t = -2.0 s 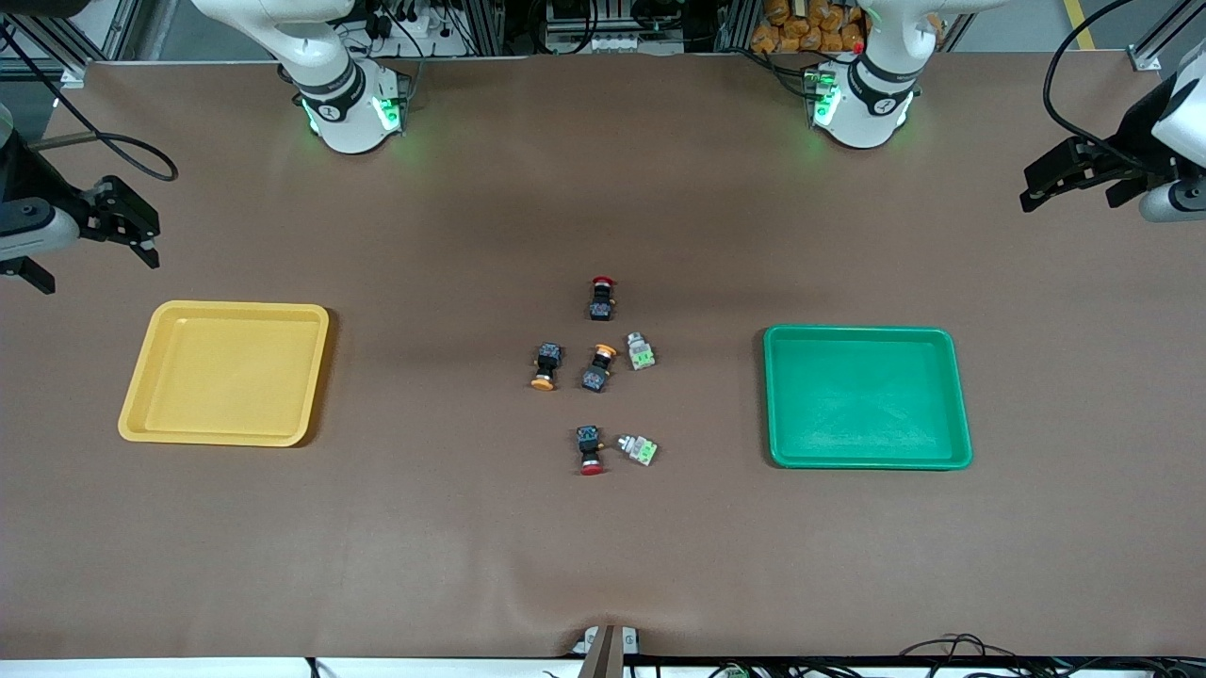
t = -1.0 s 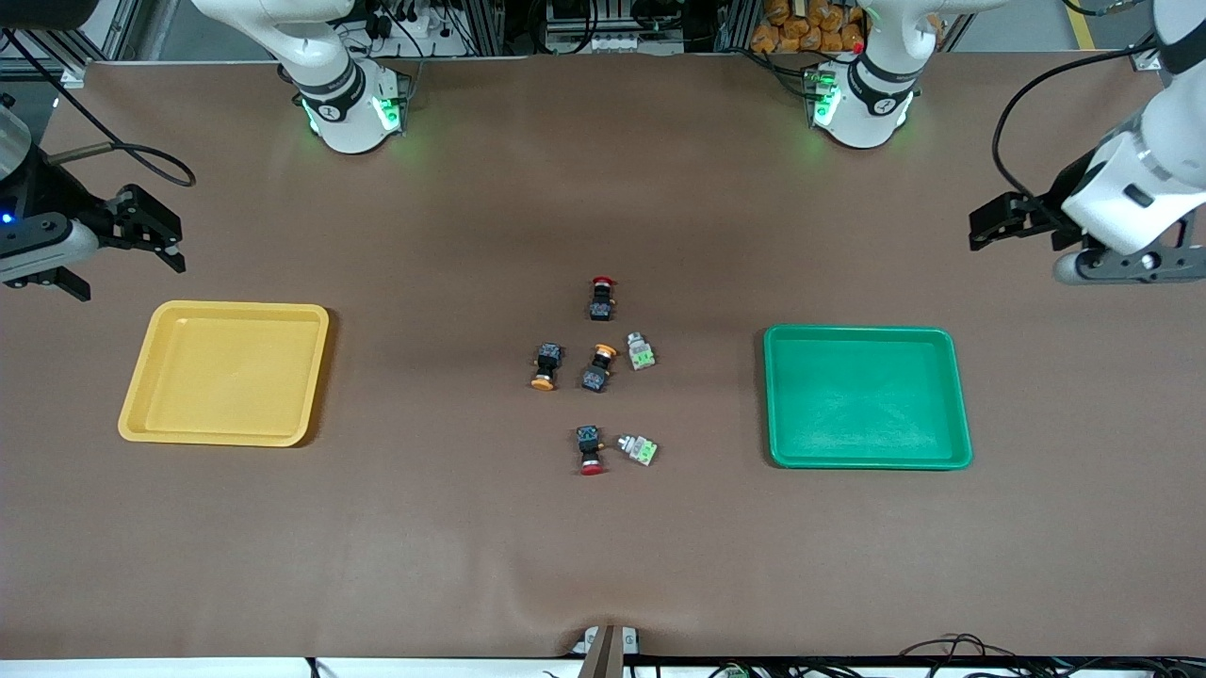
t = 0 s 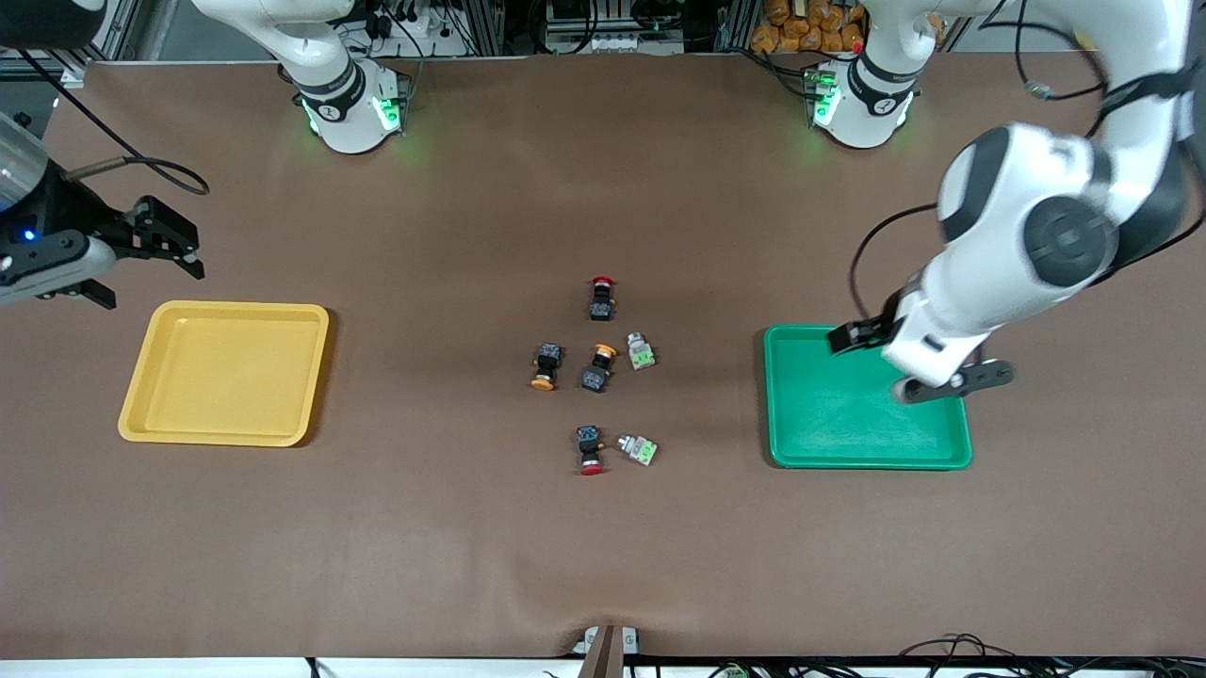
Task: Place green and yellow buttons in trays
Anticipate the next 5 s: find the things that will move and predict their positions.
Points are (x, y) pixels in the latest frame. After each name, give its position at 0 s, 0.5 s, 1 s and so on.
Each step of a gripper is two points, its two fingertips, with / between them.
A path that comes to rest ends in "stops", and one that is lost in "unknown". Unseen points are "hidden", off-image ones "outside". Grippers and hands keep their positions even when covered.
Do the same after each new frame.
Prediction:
green and white button: (637, 448) (637, 448) (637, 448) (637, 448) (637, 448) (637, 448) (637, 448) (645, 459) (712, 444) (814, 410) (870, 391)
robot's left gripper: (838, 351)/(899, 337) (755, 386)/(804, 358) (701, 417)/(736, 378) (652, 441)/(675, 397) (637, 458)/(658, 416) (631, 468)/(650, 426) (632, 466)/(647, 432) (632, 465)/(641, 446) (696, 479)/(708, 460) (811, 429)/(828, 414) (868, 403)/(886, 390)
robot's right gripper: (120, 302)/(200, 274) (141, 307)/(216, 282) (179, 332)/(246, 310) (221, 354)/(280, 338) (259, 364)/(314, 353) (318, 381)/(368, 376) (405, 393)/(455, 389) (484, 378)/(530, 382) (517, 372)/(559, 379) (526, 366)/(559, 371) (537, 366)/(555, 368)

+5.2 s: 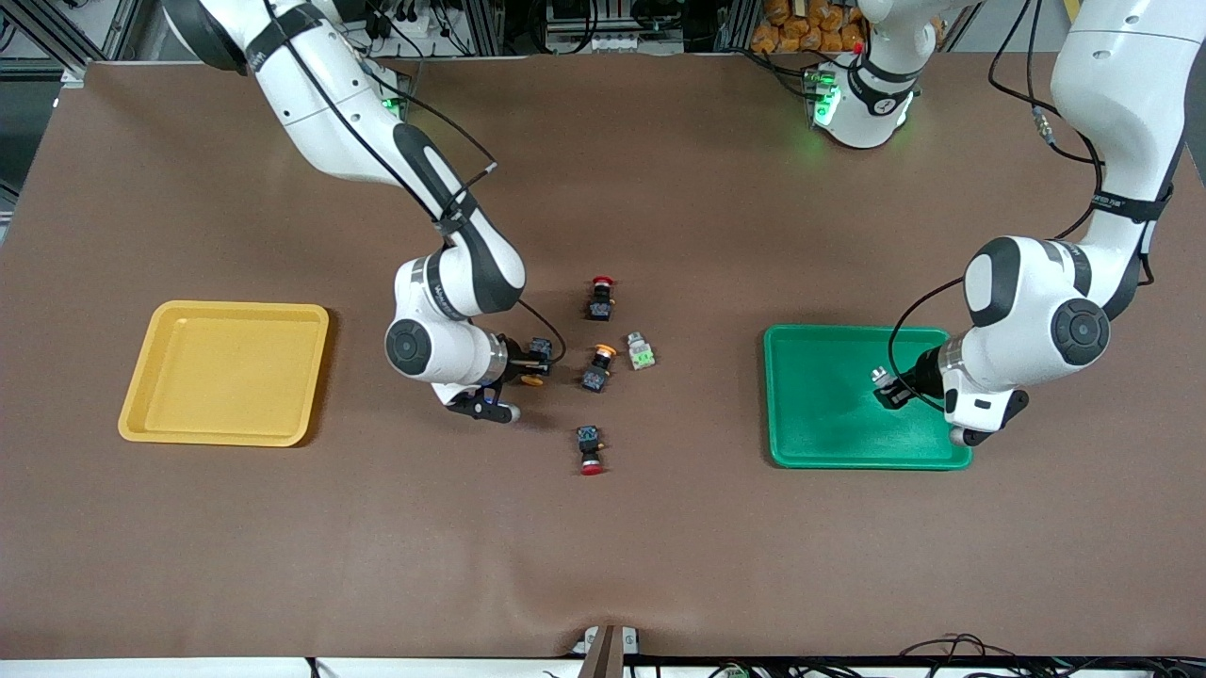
yellow-capped black button: (537, 362) (493, 362) (436, 364) (377, 367) hidden (228, 358) (211, 356) (213, 357) (216, 358) (217, 358) hidden
robot's left gripper: (880, 397)/(897, 384) (908, 389)/(925, 377) (900, 389)/(918, 378) (903, 405)/(938, 387) (946, 393)/(997, 370) (979, 368)/(1039, 346) (862, 370)/(922, 356) (712, 392)/(764, 373) (654, 395)/(701, 377) (623, 377)/(668, 361) (628, 369)/(666, 357)
robot's right gripper: (531, 363)/(549, 366) (491, 362)/(509, 365) (425, 363)/(445, 364) (356, 370)/(378, 367) (285, 372)/(306, 368) (221, 363)/(241, 359) (207, 362)/(227, 358) (208, 363)/(228, 359) (198, 365)/(226, 358) (207, 363)/(237, 357) (275, 360)/(296, 359)

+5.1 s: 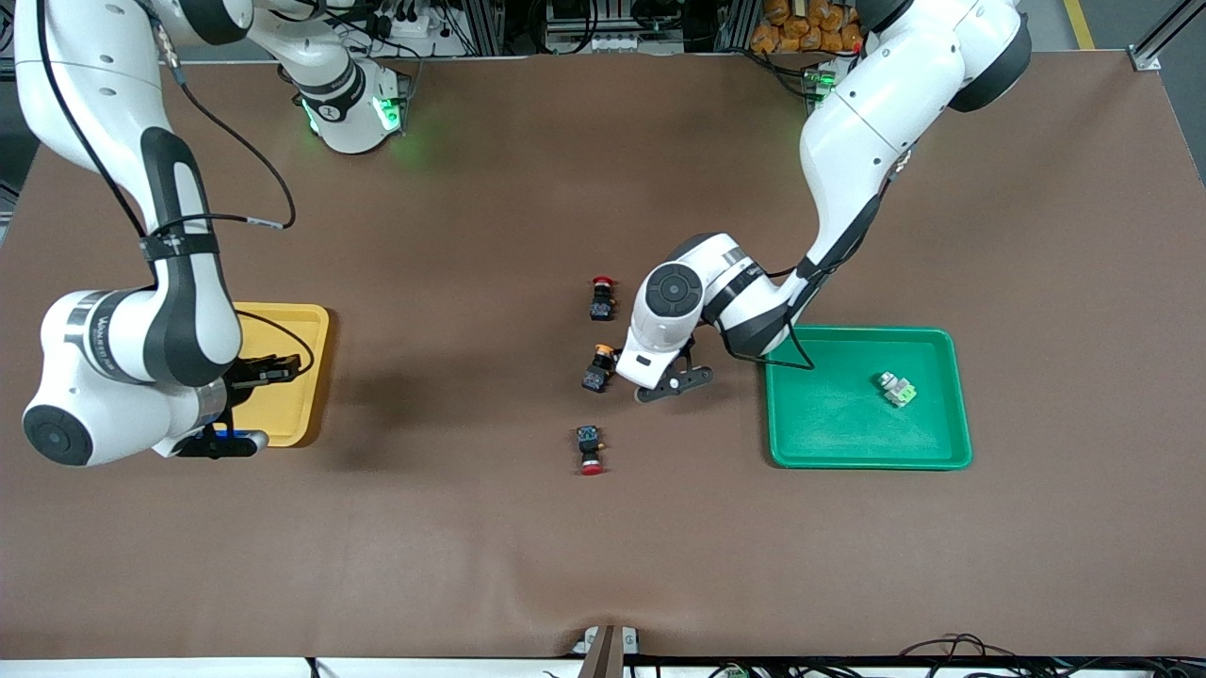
green and white button: hidden hidden hidden (821, 396) (886, 392) (887, 392) (869, 396) (859, 402) (852, 407) stops
yellow-capped black button: (599, 367) (599, 367) (599, 367) (599, 367) (599, 367) (599, 367) (601, 369) (588, 368) (572, 366) (539, 362) hidden
robot's left gripper: (628, 368)/(663, 356) (632, 363)/(652, 357) (716, 385)/(738, 379) (827, 405)/(851, 399) (878, 412)/(902, 406) (880, 410)/(904, 405) (857, 411)/(879, 406) (841, 420)/(879, 413) (931, 399)/(1001, 387) (953, 342)/(1032, 333) (992, 304)/(1069, 304)
robot's right gripper: (277, 360)/(299, 359) (318, 353)/(340, 354) (341, 352)/(376, 355) (413, 362)/(460, 362) (499, 373)/(540, 378) (553, 377)/(592, 389) (577, 368)/(613, 386) (590, 369)/(614, 379) (578, 367)/(596, 376) (501, 362)/(522, 370) (422, 367)/(445, 369)

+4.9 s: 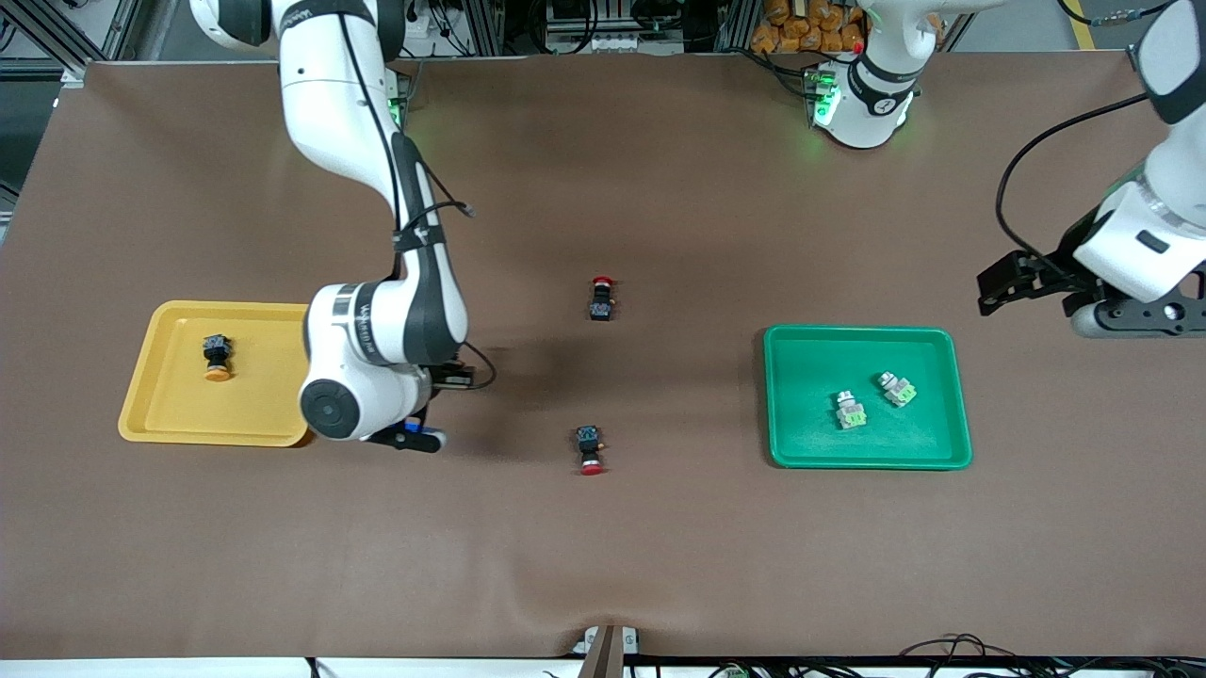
robot's left gripper: (985, 310)/(1063, 310) (1015, 276)/(1094, 274) (1029, 263)/(1107, 259) (1030, 264)/(1107, 259) (1030, 263)/(1107, 258) (1028, 263)/(1105, 259) (1028, 264)/(1104, 259) (1029, 262)/(1106, 258) stops
robot's right gripper: (439, 364)/(462, 367) (349, 377)/(373, 375) (284, 374)/(308, 371) (259, 377)/(282, 374) (255, 379)/(297, 373) (247, 393)/(298, 384) (224, 410)/(274, 394) (192, 420)/(245, 404) (120, 378)/(186, 362) (70, 305)/(148, 291) (57, 244)/(140, 231)

